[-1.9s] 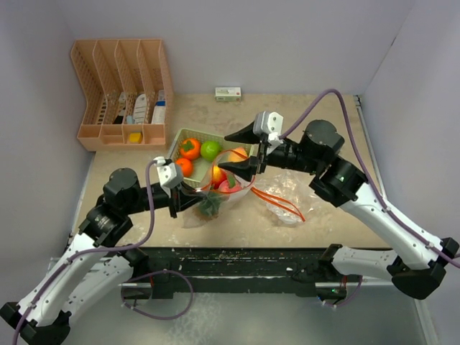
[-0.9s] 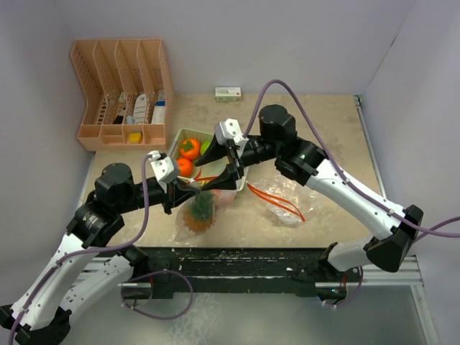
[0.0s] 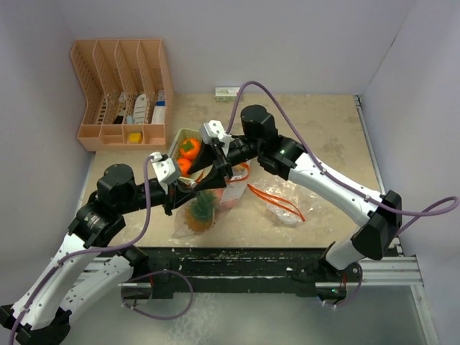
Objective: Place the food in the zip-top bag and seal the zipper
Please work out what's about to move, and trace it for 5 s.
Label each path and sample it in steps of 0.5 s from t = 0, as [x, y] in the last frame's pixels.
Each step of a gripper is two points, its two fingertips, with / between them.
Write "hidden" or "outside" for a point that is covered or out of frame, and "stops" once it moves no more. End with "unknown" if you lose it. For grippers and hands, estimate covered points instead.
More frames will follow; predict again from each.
clear zip bag with pineapple: [210, 199] [210, 201] [211, 202] [204, 211] [199, 212] [202, 209] [205, 208] [206, 208] [200, 204] [193, 199] [181, 189]
toy pineapple: [201, 211] [201, 215] [202, 217] [195, 221] [186, 220] [189, 216] [190, 216] [191, 218] [185, 213] [178, 207] [167, 197]
pink peach: [226, 199] [224, 204] [226, 207] [221, 216] [212, 218] [215, 216] [217, 215] [218, 216] [211, 212] [203, 207] [192, 198]
red and yellow fruit: [213, 188] [213, 193] [213, 195] [209, 202] [204, 204] [207, 201] [208, 201] [210, 202] [202, 197] [194, 191] [185, 183]
robot's left gripper: [200, 192]/[200, 192] [200, 192]/[200, 192] [200, 192]/[200, 192] [197, 193]/[197, 193] [193, 193]/[193, 193] [190, 183]/[196, 195] [204, 187]/[204, 187] [203, 190]/[203, 190] [196, 186]/[196, 186] [181, 175]/[181, 175] [155, 165]/[155, 165]
robot's right gripper: [193, 190]/[187, 175] [191, 186]/[188, 178] [191, 185]/[188, 179] [191, 185]/[190, 182] [193, 182]/[193, 181] [194, 182]/[193, 180] [195, 182]/[194, 181] [197, 183]/[196, 181] [198, 181]/[198, 179] [212, 176]/[212, 174] [217, 174]/[217, 173]

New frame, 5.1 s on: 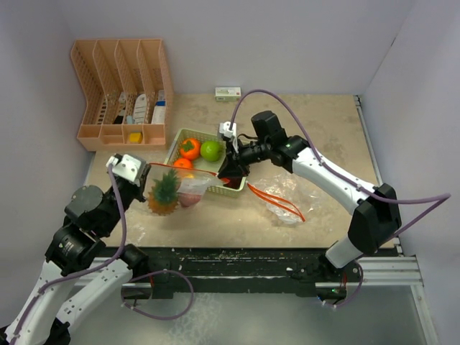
clear zip bag with pineapple: [178, 187] [174, 187] [159, 194] [141, 203] [126, 226] [118, 233] [115, 236] stops
clear zip bag with orange zipper: [286, 198] [286, 198] [286, 198] [286, 198] [286, 198] [286, 199] [287, 198] [287, 199] [286, 191] [281, 175] [251, 153]
toy pineapple: [164, 195] [159, 195] [153, 203] [146, 213] [140, 227] [133, 230] stops
pink peach: [189, 196] [184, 195] [167, 193] [146, 191] [132, 202] hidden hidden hidden hidden hidden hidden
red and yellow fruit: [183, 180] [178, 180] [165, 187] [149, 195] [137, 204] [129, 206] [126, 207] hidden hidden hidden hidden
robot's left gripper: [149, 163]/[149, 163] [141, 162]/[141, 162] [131, 159]/[131, 159] [108, 149]/[108, 149] [107, 150]/[139, 144] [142, 147]/[171, 153] [151, 150]/[179, 159] [155, 153]/[182, 161] [154, 155]/[181, 164] [174, 156]/[197, 166] [217, 151]/[229, 156]
robot's right gripper: [218, 175]/[218, 174] [222, 174]/[223, 173] [218, 171]/[227, 152] [246, 151]/[270, 145] [264, 181]/[285, 180] [268, 199]/[287, 199] [271, 198]/[286, 198] [273, 193]/[291, 192] [279, 204]/[284, 204] [280, 172]/[280, 172] [250, 158]/[250, 158]

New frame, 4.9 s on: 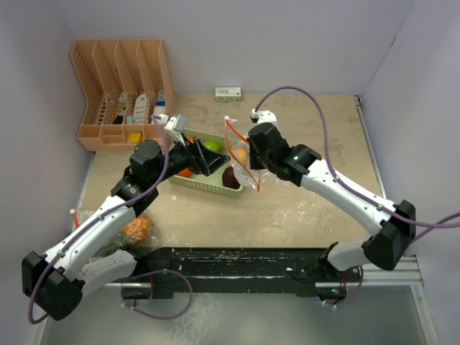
clear zip bag with orange zipper: [252, 153] [242, 150] [235, 151] [227, 147] [203, 148] [168, 148] [158, 152] [157, 156] [154, 159] [159, 160] [165, 161]
dark red apple: [232, 178] [232, 178] [232, 178] [232, 178] [232, 178] [232, 178] [232, 178] [232, 178] [232, 179] [213, 179] [189, 179]
robot's left gripper: [215, 151]/[228, 157] [218, 152]/[229, 154] [224, 154]/[225, 154] [202, 158]/[202, 158] [172, 154]/[172, 154] [145, 151]/[145, 151] [137, 156]/[137, 156] [128, 154]/[128, 154] [133, 158]/[133, 158] [144, 161]/[144, 161] [158, 160]/[158, 160]
robot's right gripper: [253, 157]/[253, 157] [241, 154]/[241, 154] [235, 157]/[235, 157] [256, 148]/[256, 148] [226, 156]/[237, 153] [216, 159]/[232, 146] [222, 172]/[244, 166] [221, 178]/[242, 172] [223, 181]/[237, 177] [210, 156]/[228, 151] [181, 170]/[192, 162]

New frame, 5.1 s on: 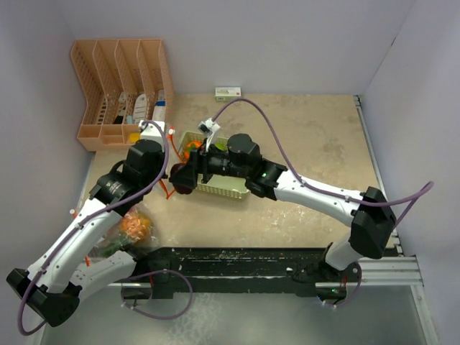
clear zip bag with orange zipper: [167, 161] [161, 155] [160, 155] [164, 153] [164, 151] [159, 150] [168, 156] [172, 159] [172, 160] [175, 157] [177, 157]
dark red apple: [183, 179] [169, 179] [172, 173] [175, 174] [174, 171] [171, 160] [175, 155] [188, 170] [234, 221] [302, 246] [317, 237]
robot's left gripper: [158, 161]/[158, 161] [149, 160]/[149, 160] [146, 159]/[146, 159] [152, 159]/[152, 159] [153, 155]/[153, 155] [158, 158]/[158, 158] [167, 160]/[167, 160] [171, 166]/[171, 166] [173, 165]/[173, 165] [178, 160]/[178, 160] [167, 159]/[167, 159]
robot's right gripper: [171, 177]/[181, 168] [158, 178]/[166, 170] [160, 172]/[168, 163] [167, 164]/[175, 154] [164, 175]/[173, 166] [159, 157]/[173, 153] [161, 149]/[178, 147] [167, 157]/[191, 153] [174, 161]/[200, 157] [179, 168]/[200, 162] [199, 165]/[199, 165]

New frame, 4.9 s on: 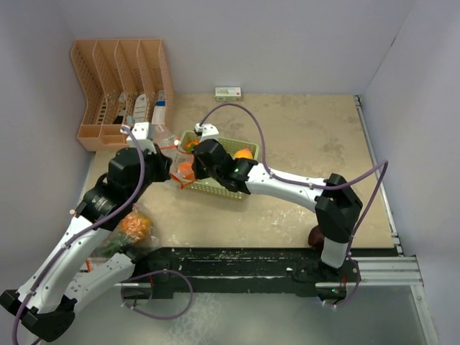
clear zip bag with orange zipper: [176, 157] [171, 153] [162, 154] [166, 171] [170, 171] [172, 172] [172, 172] [170, 172] [176, 172] [180, 170] [174, 167]
dark red apple: [319, 238] [311, 234] [311, 232] [313, 231] [314, 231] [313, 227] [310, 220] [310, 205] [253, 181] [196, 185] [181, 182]
robot's left gripper: [170, 159]/[170, 159] [151, 162]/[151, 162] [132, 158]/[132, 158] [147, 173]/[147, 173] [154, 172]/[154, 172] [159, 174]/[159, 174] [160, 175]/[160, 175] [159, 175]/[159, 175] [168, 176]/[168, 176] [172, 171]/[172, 171] [170, 171]/[170, 171]
robot's right gripper: [194, 166]/[194, 166] [206, 154]/[211, 153] [184, 173]/[201, 157] [244, 176]/[271, 179] [298, 207]/[322, 223] [298, 218]/[319, 234] [298, 217]/[319, 232] [300, 203]/[319, 216] [235, 177]/[257, 182] [176, 201]/[191, 190] [171, 194]/[188, 183]

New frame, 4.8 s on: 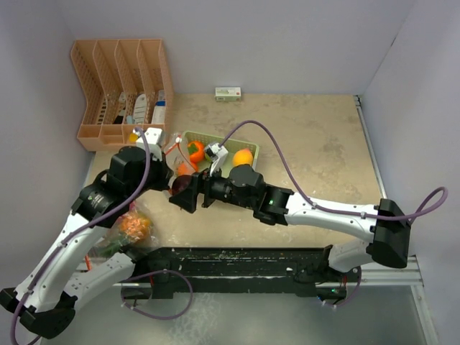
clear zip bag with orange zipper: [179, 167] [166, 166] [171, 172] [176, 182] [174, 184] [171, 183] [164, 171] [154, 166] [163, 177] [171, 188] [171, 187]
dark red apple: [183, 187] [178, 174] [179, 174] [181, 185] [177, 194] [176, 193] [171, 181] [158, 178] [159, 186] [161, 195] [160, 194]
robot's left gripper: [173, 171]/[173, 171] [168, 173]/[168, 173] [170, 176]/[170, 176] [174, 187]/[174, 187] [175, 189]/[175, 189] [170, 185]/[170, 185] [163, 191]/[163, 191] [148, 177]/[148, 177] [164, 195]/[164, 195] [167, 193]/[167, 193] [166, 188]/[166, 188]
robot's right gripper: [171, 198]/[186, 187] [168, 179]/[188, 170] [168, 173]/[193, 164] [175, 186]/[200, 174] [185, 194]/[207, 182] [191, 196]/[192, 195] [180, 153]/[180, 153] [173, 164]/[173, 164] [179, 197]/[197, 185] [207, 153]/[232, 147] [230, 156]/[254, 152]

